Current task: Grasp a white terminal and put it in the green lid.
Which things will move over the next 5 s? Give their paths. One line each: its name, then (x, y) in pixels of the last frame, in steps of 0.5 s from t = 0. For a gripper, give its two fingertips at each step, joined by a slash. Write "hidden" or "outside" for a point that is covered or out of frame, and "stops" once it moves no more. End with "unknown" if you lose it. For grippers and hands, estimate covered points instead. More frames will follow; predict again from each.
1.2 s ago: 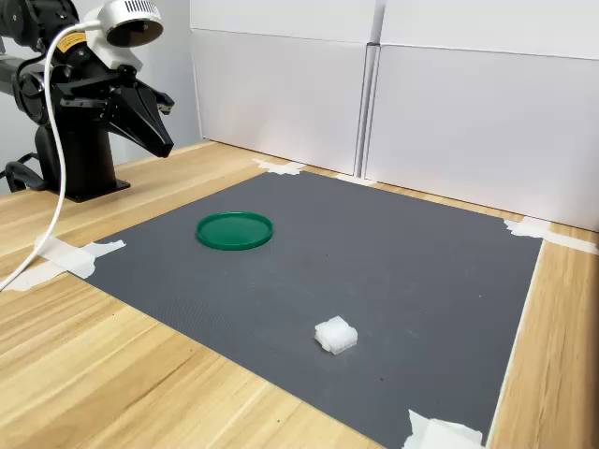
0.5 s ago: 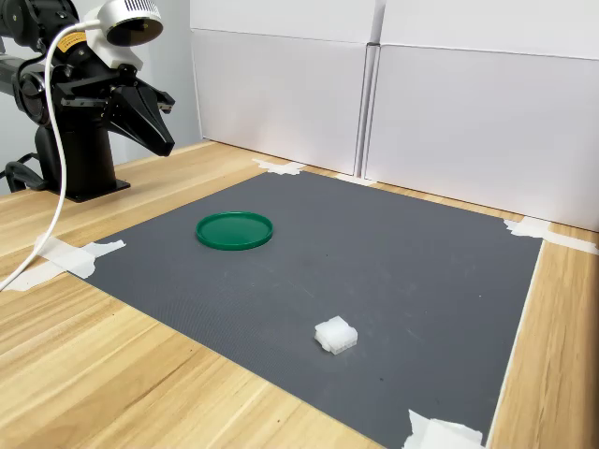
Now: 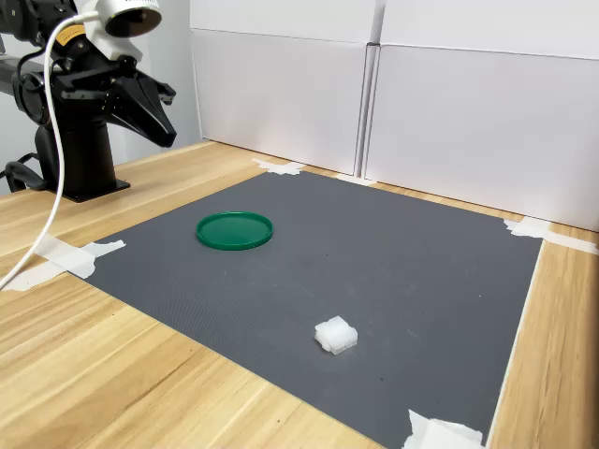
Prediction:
gripper: (170, 143)/(170, 143) (181, 124)/(181, 124) (233, 138)/(233, 138) (288, 167)/(288, 167) (324, 199)/(319, 210) (361, 153)/(356, 176) (340, 168)/(341, 194) (323, 218)/(334, 258) (315, 273)/(330, 324) (313, 305)/(327, 363) (323, 325)/(330, 357)

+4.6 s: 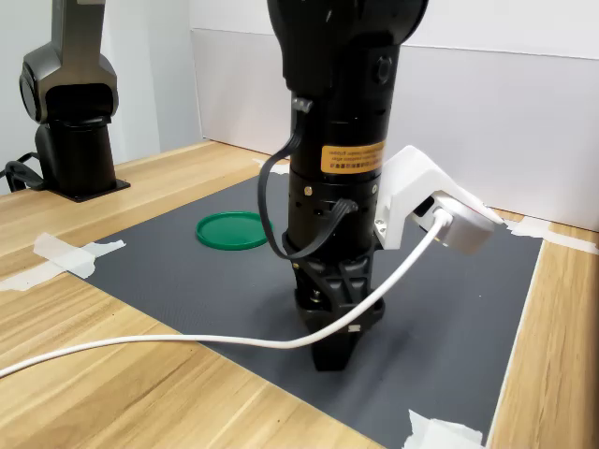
white terminal block: hidden hidden (332, 237) (243, 189) (228, 193) (229, 212) (228, 223) stops
gripper: (314, 309)/(328, 366) (323, 326)/(329, 353) (321, 227)/(326, 244) (227, 190)/(230, 203) (218, 186)/(224, 196) (216, 202)/(223, 212) (220, 192)/(233, 214) (273, 80)/(273, 78) (220, 55)/(220, 55) (192, 114)/(192, 114) (184, 134)/(183, 134)

